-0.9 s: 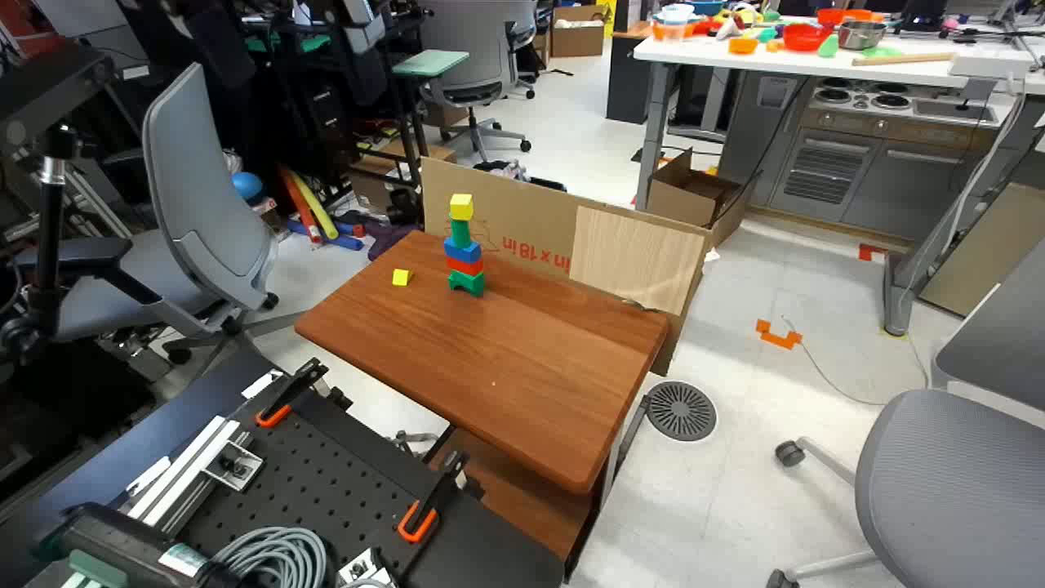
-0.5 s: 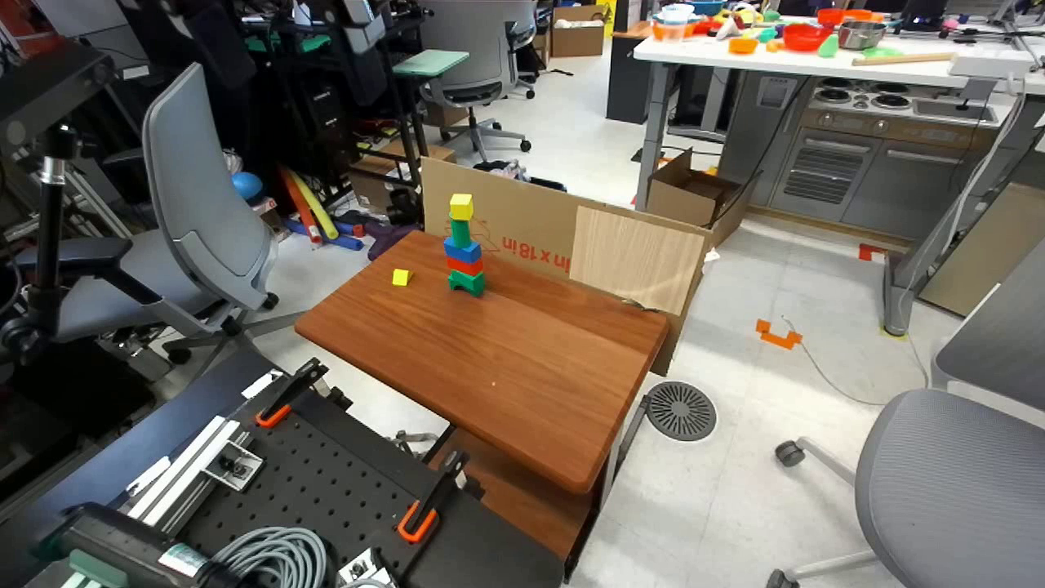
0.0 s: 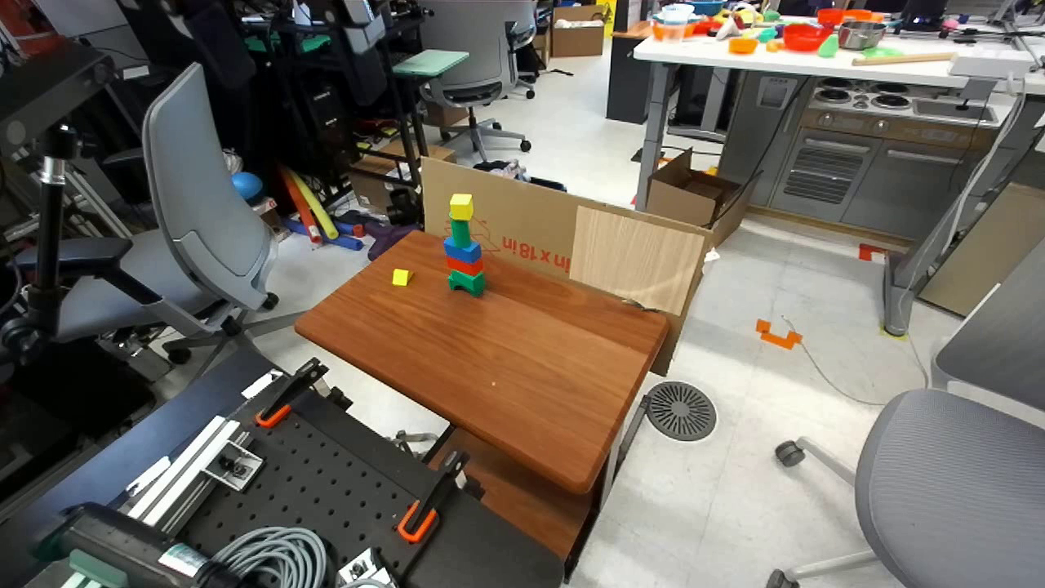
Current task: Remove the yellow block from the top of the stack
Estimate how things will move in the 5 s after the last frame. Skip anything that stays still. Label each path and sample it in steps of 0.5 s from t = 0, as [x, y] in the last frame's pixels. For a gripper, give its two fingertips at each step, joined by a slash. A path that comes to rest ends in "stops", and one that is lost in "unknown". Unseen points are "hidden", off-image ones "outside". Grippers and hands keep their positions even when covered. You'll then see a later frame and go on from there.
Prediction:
gripper: [376, 78]/[254, 66] [384, 86]/[268, 76] [446, 61]/[352, 58] [493, 89]/[420, 82] [514, 108]/[453, 100] [505, 132]/[452, 122] [501, 158]/[451, 146] [497, 180]/[447, 170] [507, 196]/[454, 193] [499, 201]/[446, 201] [488, 210]/[448, 211]

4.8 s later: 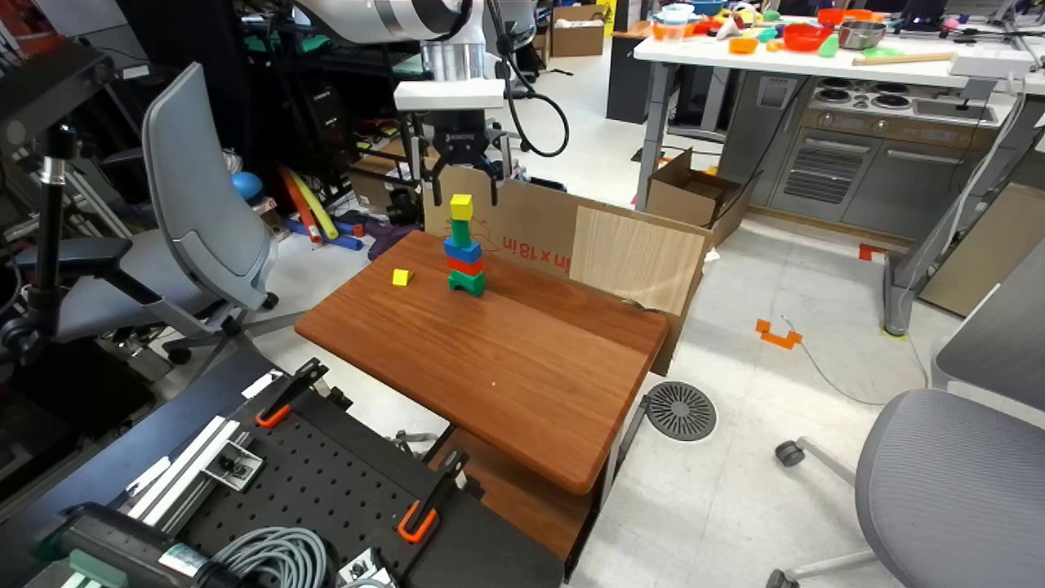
yellow cube block: [460, 206] [481, 206] [502, 206] [525, 214] [551, 255] [577, 296] [593, 322] [600, 332] stops
gripper: [494, 204]/[442, 205] [481, 214]/[458, 215] [483, 212]/[464, 213] [547, 222]/[526, 222] [582, 287]/[562, 281] [592, 324]/[574, 317] [599, 334]/[582, 327] [607, 349]/[588, 341] [629, 320]/[583, 305] [632, 222]/[580, 214] [582, 179]/[526, 174]

